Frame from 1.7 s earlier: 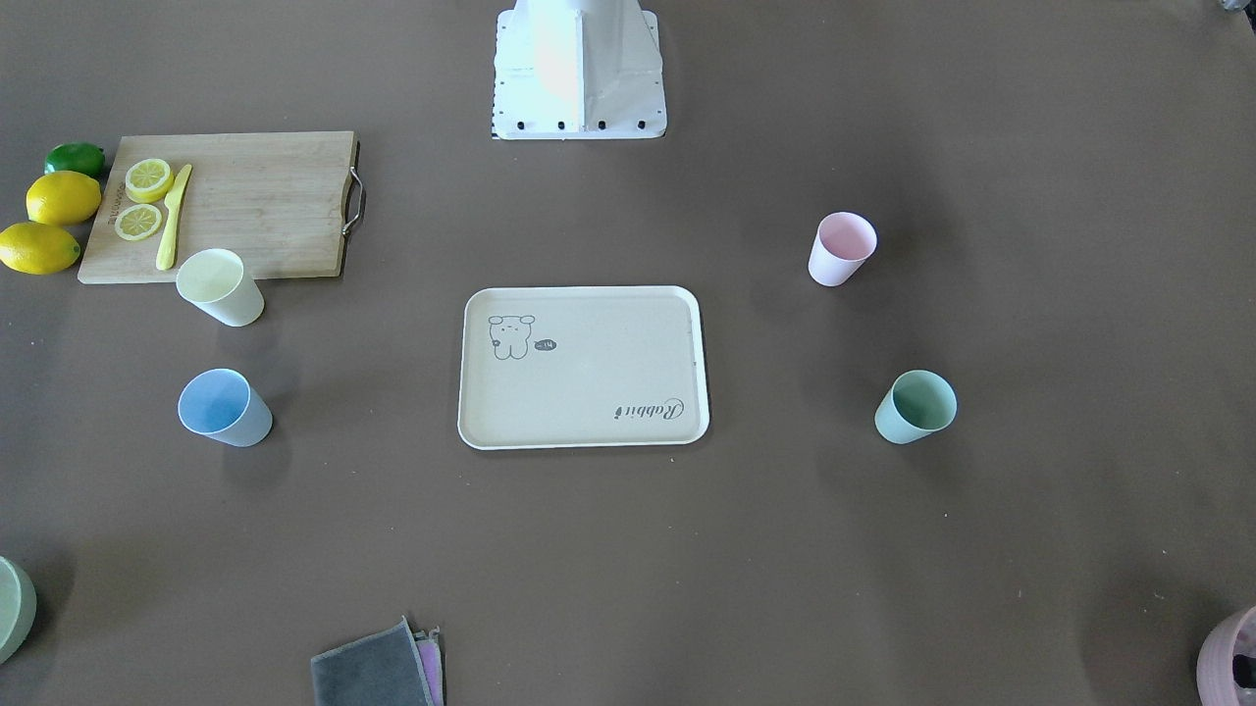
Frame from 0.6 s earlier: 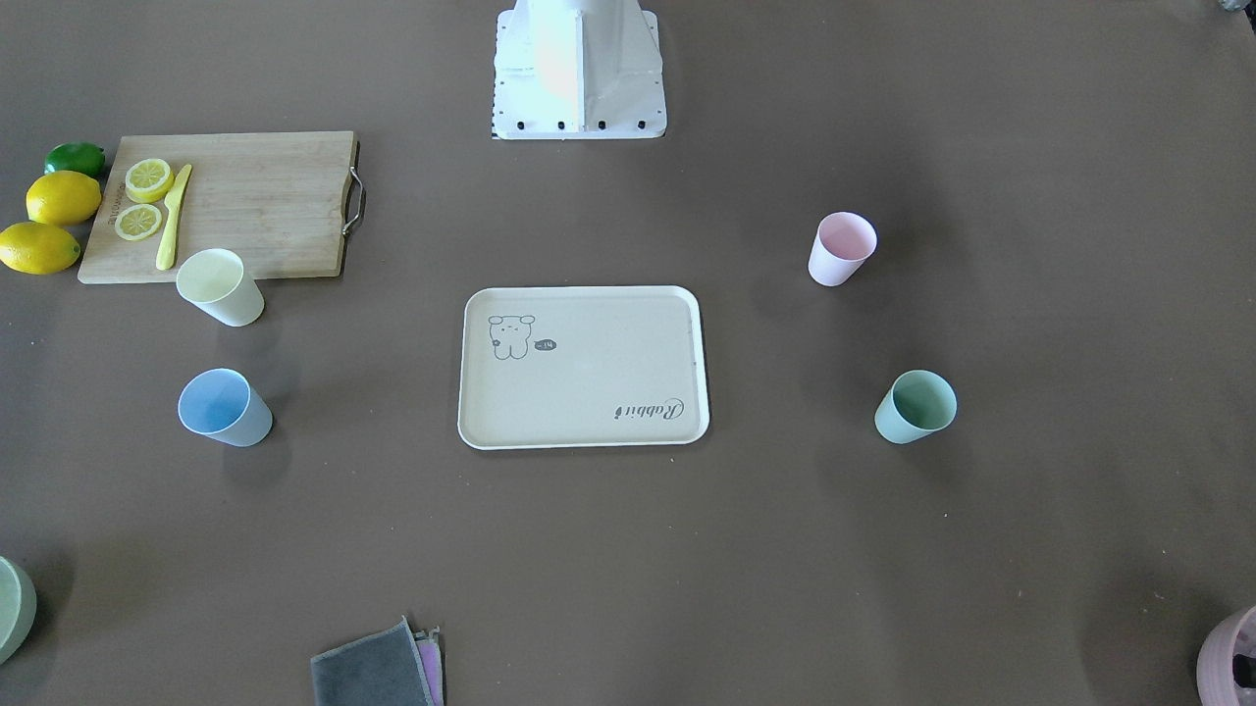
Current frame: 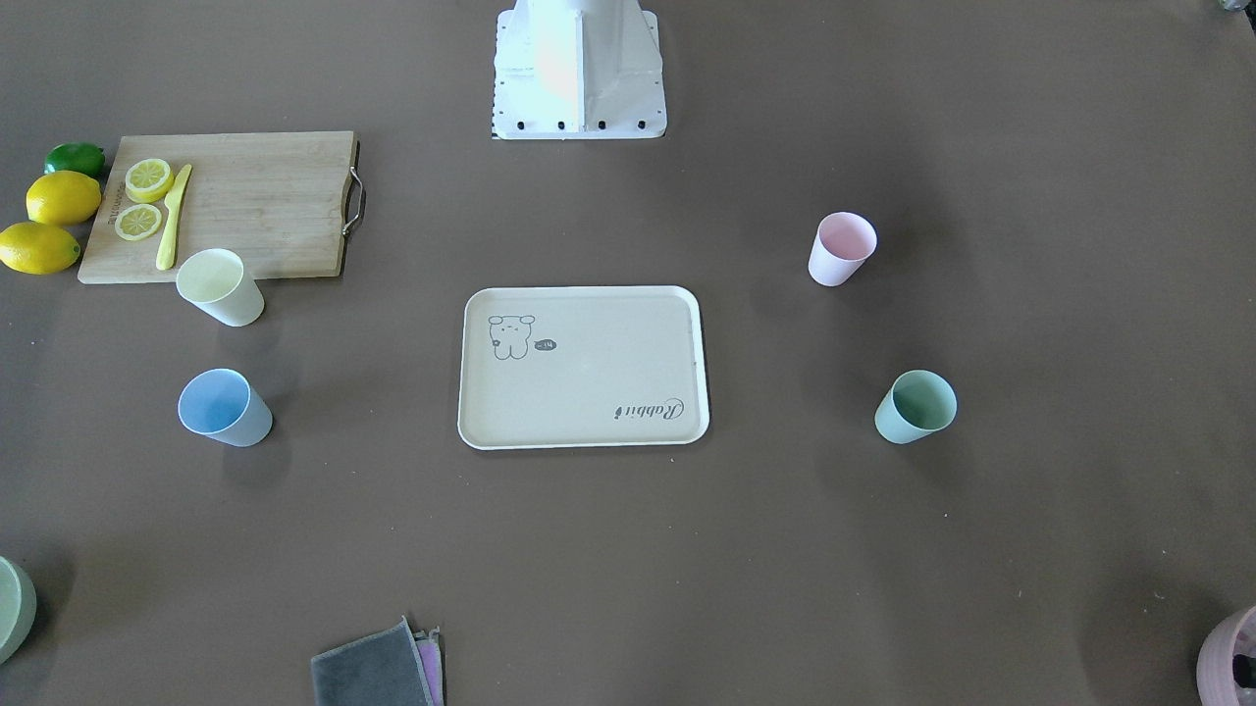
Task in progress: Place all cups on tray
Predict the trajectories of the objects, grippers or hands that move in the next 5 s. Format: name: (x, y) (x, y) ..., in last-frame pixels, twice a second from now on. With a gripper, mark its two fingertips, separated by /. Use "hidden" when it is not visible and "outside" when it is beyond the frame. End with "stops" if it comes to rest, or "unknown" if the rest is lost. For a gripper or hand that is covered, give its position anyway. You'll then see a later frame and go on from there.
robot's left gripper: outside outside outside outside outside outside/(1231, 321) outside/(1214, 325) outside/(1212, 325) outside/(1185, 325) (1147, 319)/(1081, 311) (1027, 294)/(963, 286)
robot's right gripper: outside outside outside outside outside (2, 314)/outside (114, 291)/(40, 305) (185, 285)/(116, 293) (212, 287)/(144, 294) (223, 280)/(156, 288) (223, 281)/(166, 288)

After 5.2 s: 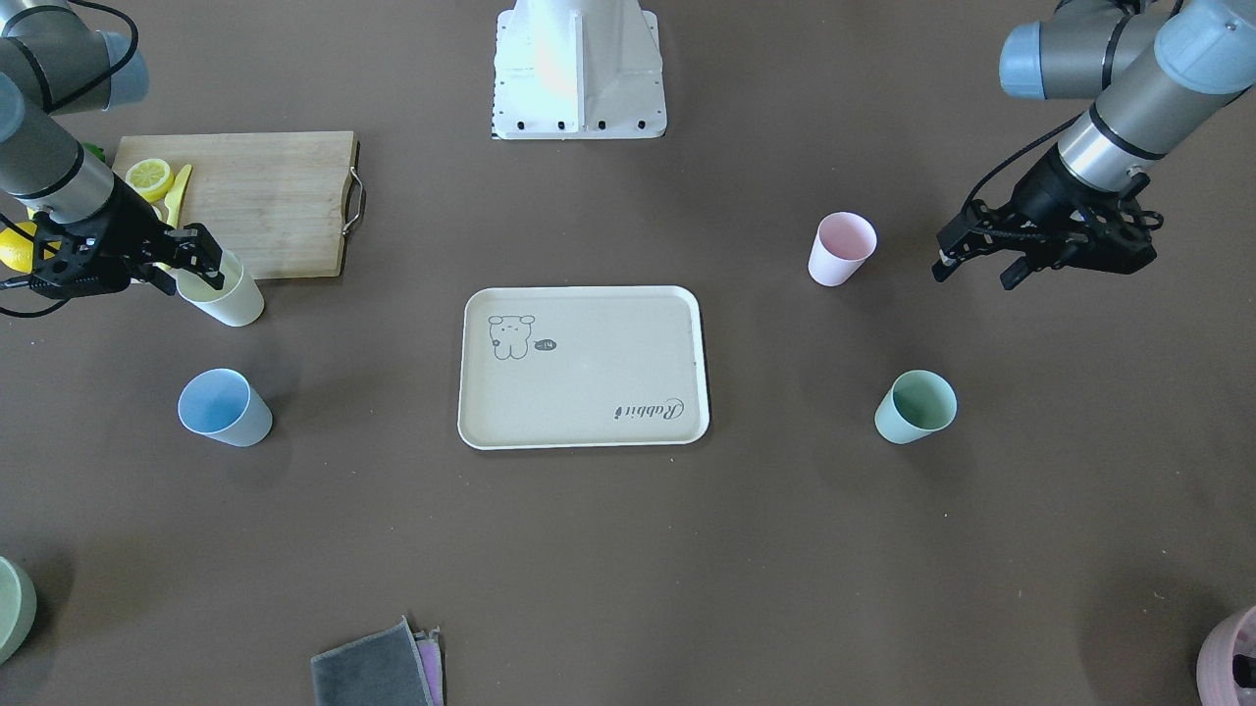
cream cup: (220, 286) (239, 282) (259, 279) (293, 277) (345, 278) (395, 287) (446, 298) (487, 308) (505, 318) (522, 328) (522, 328)
pink cup: (842, 247) (842, 247) (842, 247) (842, 247) (842, 247) (817, 256) (786, 268) (756, 277) (730, 281) (704, 285) (676, 308)
robot's left gripper: (1001, 286)/(937, 278) (974, 280)/(911, 272) (936, 273)/(873, 264) (907, 261)/(850, 251) (896, 252)/(847, 242) (846, 254)/(844, 253) (826, 276)/(824, 275) (787, 278)/(785, 278) (768, 278)/(766, 278) (733, 284)/(731, 285) (683, 307)/(681, 307)
robot's right gripper: (220, 284)/(177, 289) (217, 282)/(214, 282) (224, 277)/(221, 277) (263, 282)/(260, 283) (319, 282)/(317, 282) (356, 293)/(353, 293) (411, 294)/(408, 295) (469, 318)/(466, 318) (491, 324)/(489, 325) (524, 328)/(479, 330) (448, 344)/(369, 346)

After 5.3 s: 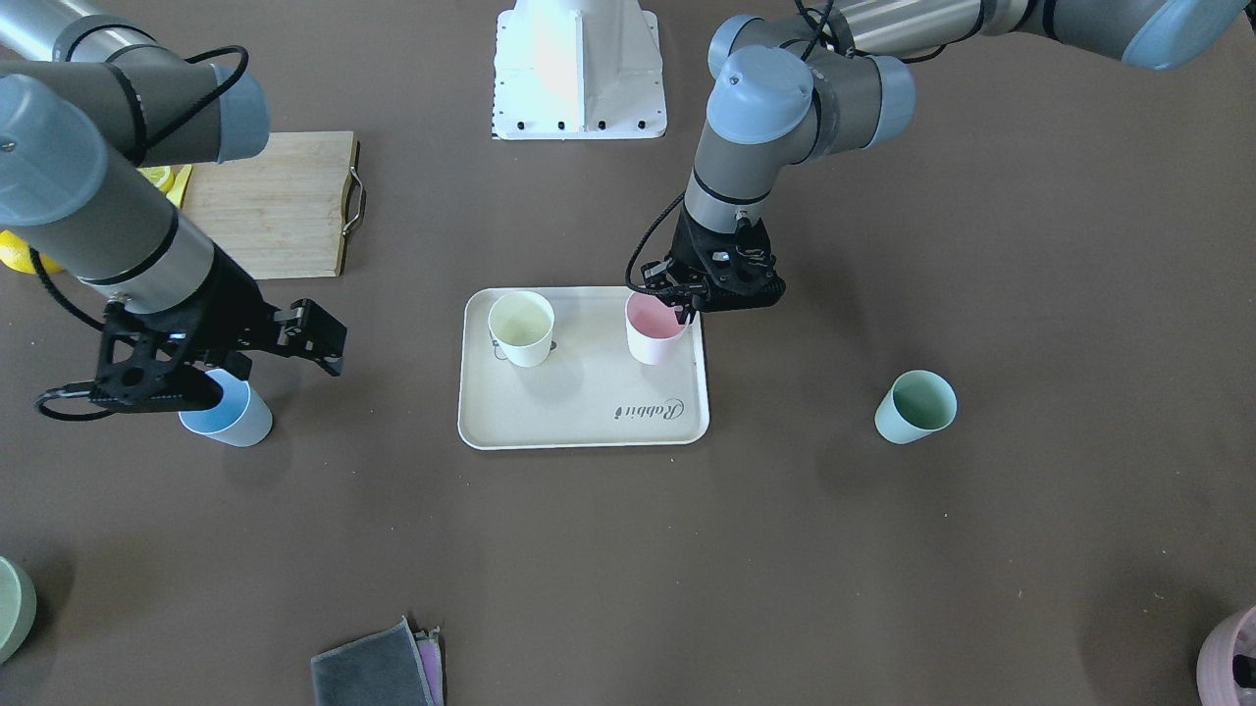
blue cup: (224, 406) (224, 406) (224, 406) (224, 406) (224, 406) (234, 407) (243, 408) (250, 405) (256, 401) (308, 401) (366, 403)
robot's left gripper: (683, 321)/(682, 321) (677, 313)/(674, 313) (696, 308)/(653, 310) (729, 319)/(668, 321) (754, 331)/(690, 332) (763, 334)/(700, 335) (863, 366)/(795, 363) (1025, 420)/(952, 409) (1030, 441)/(965, 431) (991, 422)/(933, 414) (948, 413)/(924, 409)
robot's right gripper: (335, 368)/(251, 372) (200, 405)/(111, 406) (172, 430)/(82, 429) (188, 449)/(103, 451) (201, 412)/(120, 417) (223, 413)/(147, 418) (212, 419)/(203, 420) (227, 416)/(224, 416) (244, 406)/(241, 406) (275, 407)/(272, 407) (328, 415)/(325, 415)

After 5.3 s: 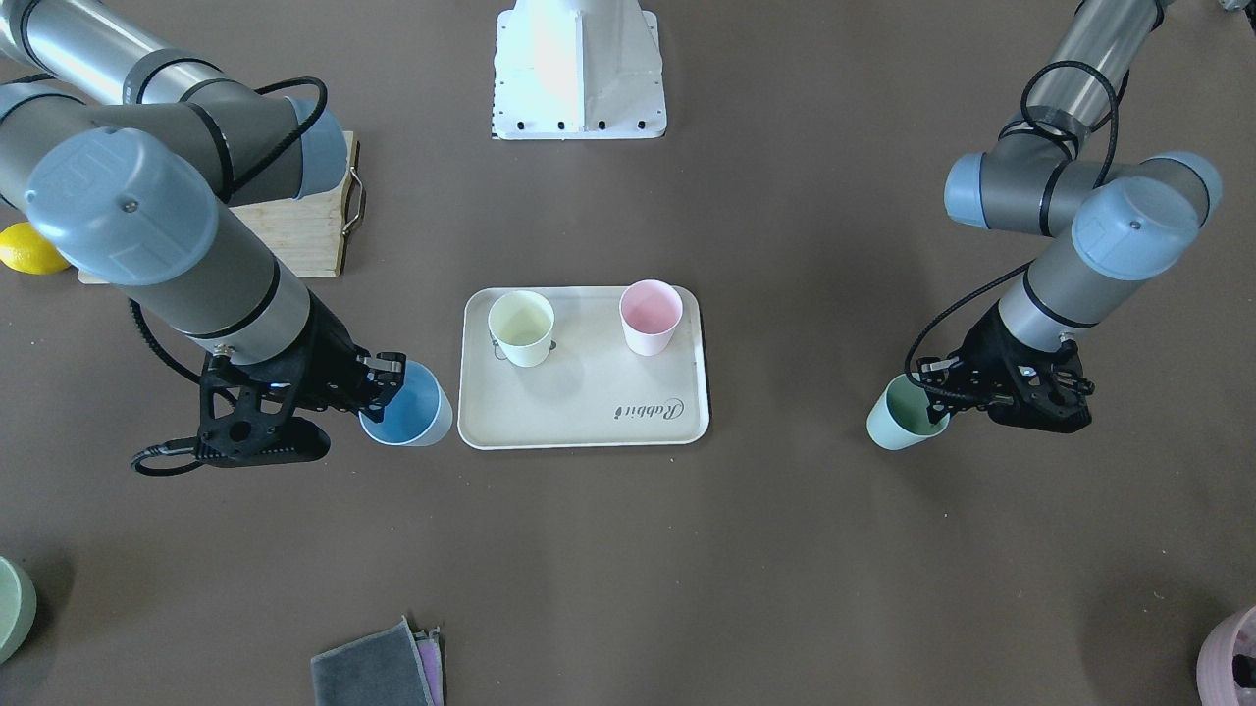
blue cup: (404, 404) (440, 403) (476, 401) (511, 400) stops
green cup: (909, 412) (833, 399) (757, 386) (682, 374) (664, 375) (653, 377) stops
robot's left gripper: (934, 419)/(932, 418) (889, 429)/(886, 429) (782, 402)/(780, 402) (711, 379)/(709, 379) (670, 372)/(667, 372) (675, 382)/(670, 382) (726, 378)/(667, 380) (895, 394)/(815, 387) (1060, 386)/(982, 378) (1229, 356)/(1146, 349) outside/(1254, 300)
robot's right gripper: (378, 413)/(374, 413) (445, 393)/(442, 393) (480, 406)/(477, 406) (490, 401)/(487, 401) (496, 411)/(448, 410) (471, 419)/(391, 416) (396, 418)/(311, 421) (181, 421)/(88, 437) (41, 414)/outside outside outside

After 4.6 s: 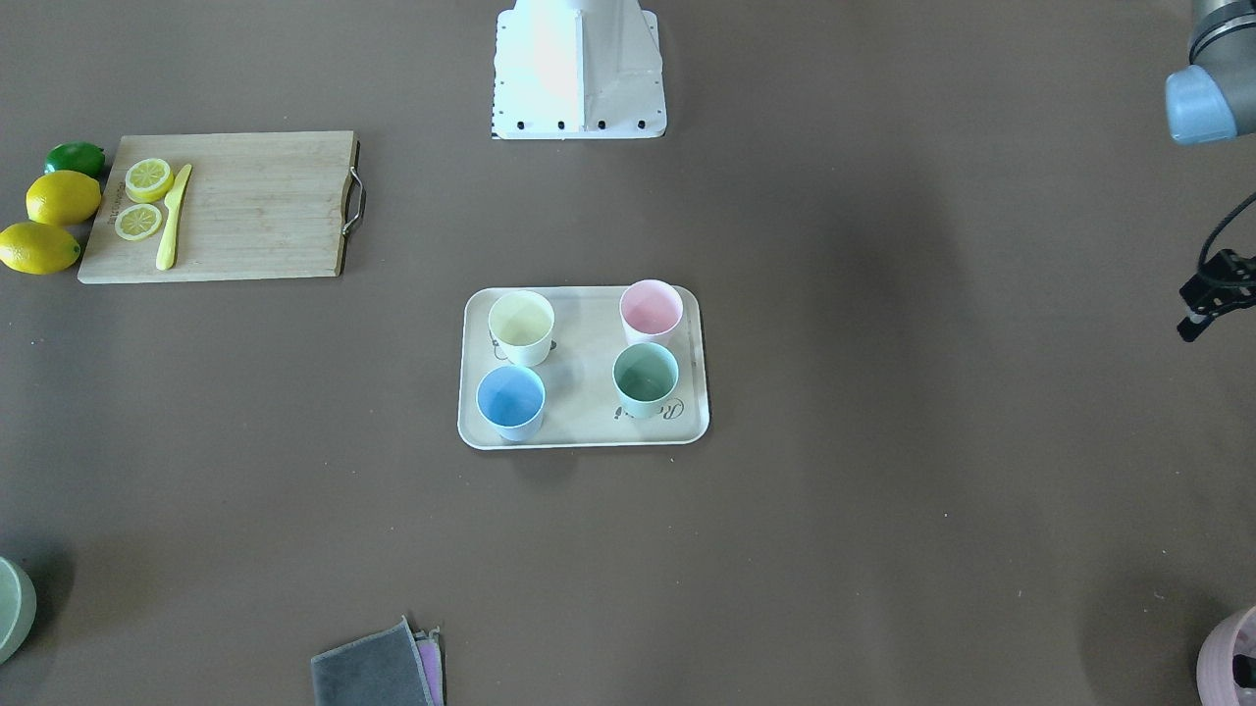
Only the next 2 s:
robot's left gripper: outside/(1188, 337) outside outside outside outside

